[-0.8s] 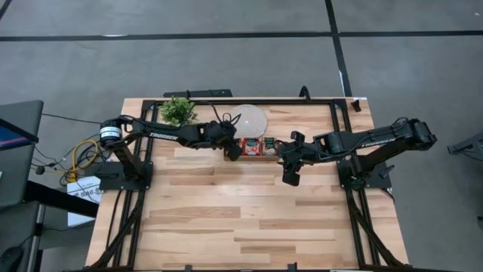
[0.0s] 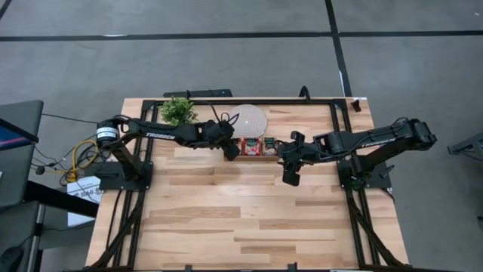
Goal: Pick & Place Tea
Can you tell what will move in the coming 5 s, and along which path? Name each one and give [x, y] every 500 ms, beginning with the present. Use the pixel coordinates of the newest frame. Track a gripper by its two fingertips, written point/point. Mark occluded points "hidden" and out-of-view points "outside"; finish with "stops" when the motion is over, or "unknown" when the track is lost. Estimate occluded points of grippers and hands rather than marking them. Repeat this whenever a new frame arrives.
robot's left gripper: [231, 138]/[234, 141] [227, 133]/[229, 136] [215, 136]/[218, 140] [203, 143]/[204, 147] [196, 155]/[197, 158] [193, 160]/[193, 165] [189, 159]/[188, 163] stops
robot's right gripper: [277, 163]/[278, 158] [279, 163]/[279, 158] [297, 153]/[298, 147] [323, 149]/[324, 145] [343, 142]/[342, 138] [333, 160]/[330, 155] [322, 165]/[319, 160] [310, 171]/[308, 167] [306, 174]/[304, 169] [307, 178]/[305, 173] [307, 178]/[305, 173]

